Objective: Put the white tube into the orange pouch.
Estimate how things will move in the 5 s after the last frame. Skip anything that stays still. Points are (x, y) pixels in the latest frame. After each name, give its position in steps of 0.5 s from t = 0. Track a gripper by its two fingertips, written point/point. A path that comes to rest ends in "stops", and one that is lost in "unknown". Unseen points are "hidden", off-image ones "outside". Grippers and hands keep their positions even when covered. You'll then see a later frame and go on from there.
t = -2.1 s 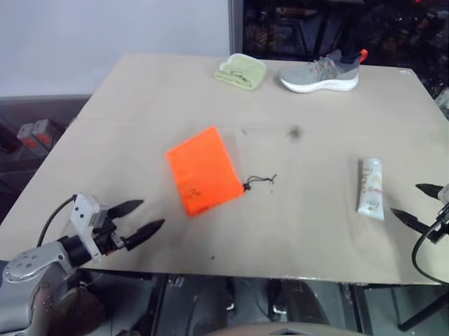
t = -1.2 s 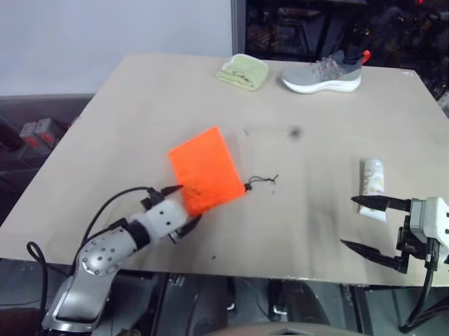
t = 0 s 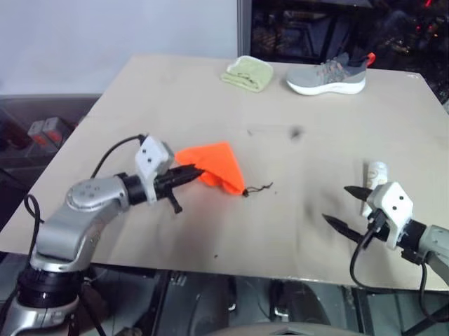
orange drawstring pouch: (212, 166) (219, 172) (222, 175) (220, 174) stops
white tube: (375, 190) (375, 190) (375, 190) (375, 190) (375, 190) (368, 191) (336, 196) (315, 203) (309, 198) (303, 193) (276, 184)
left gripper: (196, 166)/(204, 171) (216, 172)/(225, 189) (226, 170)/(233, 185) (233, 174)/(237, 178) (235, 162)/(239, 165) (237, 153)/(241, 155) (234, 153)/(238, 156) (232, 154)/(236, 157) (233, 155)/(237, 158) (233, 156)/(237, 159) (232, 159)/(237, 162)
right gripper: (344, 188)/(322, 214) (337, 190)/(316, 216) (324, 195)/(306, 230) (333, 190)/(313, 221) (359, 187)/(341, 202) (369, 185)/(354, 188) (316, 187)/(306, 197) (282, 186)/(276, 198) (295, 189)/(288, 199) (308, 191)/(300, 199) (289, 186)/(280, 194)

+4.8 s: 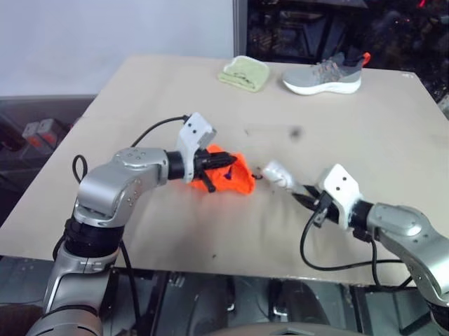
orange drawstring pouch: (219, 171) (219, 171) (220, 171) (210, 177) (202, 179) (204, 177) (209, 168) (220, 164) (226, 162) stops
white tube: (288, 183) (258, 185) (241, 174) (226, 172) hidden (218, 172) (217, 167) (225, 166) stops
left gripper: (233, 156)/(237, 159) (231, 164)/(236, 166) (235, 168)/(240, 171) (240, 163)/(245, 167) (236, 164)/(241, 167) (226, 155)/(232, 159) (221, 136)/(228, 139) (223, 129)/(230, 133) (224, 126)/(232, 130) (225, 129)/(233, 133) (222, 125)/(230, 129)
right gripper: (300, 186)/(291, 194) (273, 184)/(264, 194) (258, 172)/(252, 180) (249, 168)/(244, 174) (235, 167)/(232, 174) (248, 151)/(239, 168) (266, 147)/(252, 167) (267, 150)/(257, 174) (264, 152)/(257, 178) (263, 162)/(262, 171) (268, 159)/(264, 168)

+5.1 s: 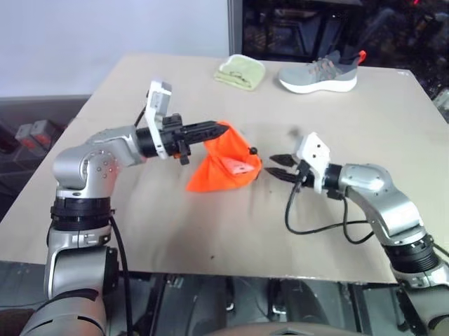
orange drawstring pouch: (225, 161) (221, 163) (221, 165) (221, 166) (221, 166) (222, 169) (215, 173) (211, 179) (211, 180) (216, 176) (219, 177)
white tube: (228, 165) (223, 165) (224, 168) (224, 168) (225, 169) (227, 172) (221, 175) (216, 183) (216, 184) (222, 178) (227, 181)
left gripper: (221, 124)/(229, 127) (216, 126)/(223, 130) (216, 131)/(223, 135) (216, 132)/(223, 136) (216, 134)/(224, 137) (223, 138)/(230, 141) (206, 145)/(215, 149) (198, 155)/(205, 160) (197, 157)/(205, 163) (202, 158)/(210, 162) (217, 153)/(224, 158)
right gripper: (269, 158)/(264, 168) (256, 151)/(250, 164) (254, 143)/(244, 154) (253, 145)/(242, 154) (248, 143)/(245, 148) (266, 123)/(262, 129) (260, 146)/(251, 164) (250, 164)/(243, 186) (241, 178)/(240, 196) (249, 180)/(249, 184) (278, 157)/(276, 161)

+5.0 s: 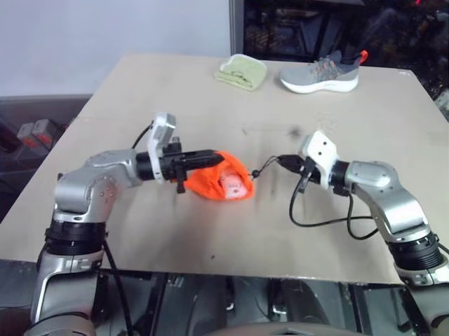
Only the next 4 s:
orange drawstring pouch: (219, 177) (232, 178) (231, 179) (231, 179) (238, 151) (244, 123) (236, 81) (260, 136) (261, 137)
white tube: (227, 181) (241, 181) (240, 181) (239, 181) hidden hidden hidden hidden hidden
left gripper: (217, 153)/(224, 158) (255, 138)/(261, 147) (268, 143)/(274, 150) (279, 146)/(283, 151) (269, 113)/(273, 117) (259, 79)/(263, 83) (252, 52)/(255, 57) (275, 155)/(278, 160) (220, 149)/(235, 167)
right gripper: (278, 157)/(276, 161) (288, 118)/(286, 123) (286, 117)/(284, 122) (283, 116)/(281, 120) outside outside outside (369, 111)/(366, 114) (383, 173)/(352, 192)

